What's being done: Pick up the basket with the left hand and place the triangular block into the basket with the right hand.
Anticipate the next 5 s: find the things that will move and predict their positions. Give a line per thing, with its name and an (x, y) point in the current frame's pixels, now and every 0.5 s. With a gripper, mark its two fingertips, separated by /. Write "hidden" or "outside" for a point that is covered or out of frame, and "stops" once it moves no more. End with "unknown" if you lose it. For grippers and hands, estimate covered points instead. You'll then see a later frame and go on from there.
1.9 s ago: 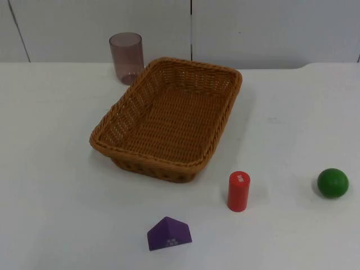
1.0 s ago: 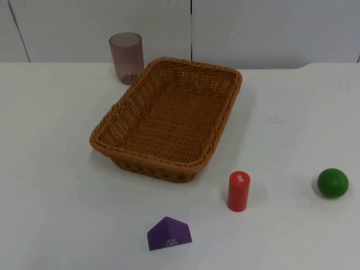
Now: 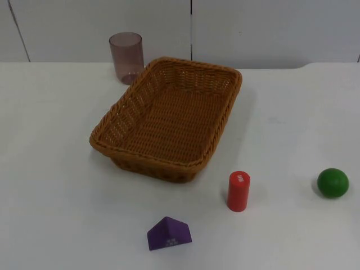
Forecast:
brown wicker basket: (167, 120) (167, 120) (167, 120) (167, 120) (167, 120) (167, 120) (169, 119) (165, 110) (136, 98) (68, 101) (47, 93)
robot's left gripper: outside outside/(4, 16) (74, 55)/(127, 54) (111, 76)/(154, 80) (119, 88)/(156, 96) (124, 108)/(160, 116) (138, 115)/(144, 116) (133, 100)/(139, 99) (101, 103)/(108, 101) (21, 102)/(28, 98) outside
robot's right gripper: outside outside outside outside outside outside outside outside outside outside (278, 151)/(305, 107)

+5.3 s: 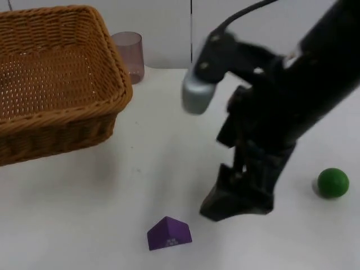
brown wicker basket: (35, 88) (35, 88) (35, 88) (35, 88) (41, 89) (50, 90) (89, 98) (148, 111) (152, 109) (155, 107) (155, 106)
purple triangular block: (169, 234) (169, 234) (169, 234) (169, 232) (191, 183) (228, 106) hidden hidden hidden hidden (181, 92)
robot's left gripper: outside outside outside outside outside outside (47, 103)/(54, 100) (99, 109)/(106, 106) (105, 106)/(112, 102) stops
robot's right gripper: (214, 196)/(226, 146) (193, 244)/(193, 193) (175, 247)/(175, 199) (170, 252)/(170, 213) (171, 221)/(176, 207) (207, 110)/(220, 102) (283, 34)/(300, 28) outside (186, 67)/(205, 59) (179, 94)/(206, 80) (164, 56)/(220, 31)

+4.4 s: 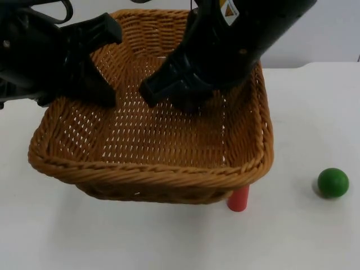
brown wicker basket: (155, 107) (155, 106) (155, 106) (154, 105) (158, 110) (168, 100) (153, 112) (152, 133) (150, 143) (147, 146) (147, 146)
purple triangular block: hidden hidden (181, 92) (180, 92) (179, 100) (184, 95) (173, 108) (172, 128) (171, 138) (169, 141) (169, 142)
robot's left gripper: (105, 106)/(112, 102) (105, 105)/(112, 101) (105, 105)/(112, 101) (104, 105)/(112, 102) (104, 117)/(112, 114) (128, 97)/(134, 95) (118, 111)/(123, 108) (123, 137)/(128, 135) (113, 140)/(118, 138) (102, 149)/(139, 133) (49, 97)/(96, 89)
robot's right gripper: (184, 92)/(203, 82) (159, 81)/(213, 55) outside outside outside outside outside outside stops

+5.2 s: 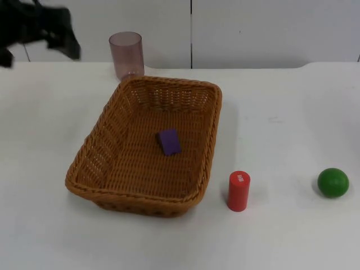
robot's left gripper: (12, 53)/(67, 47) outside outside outside outside stops

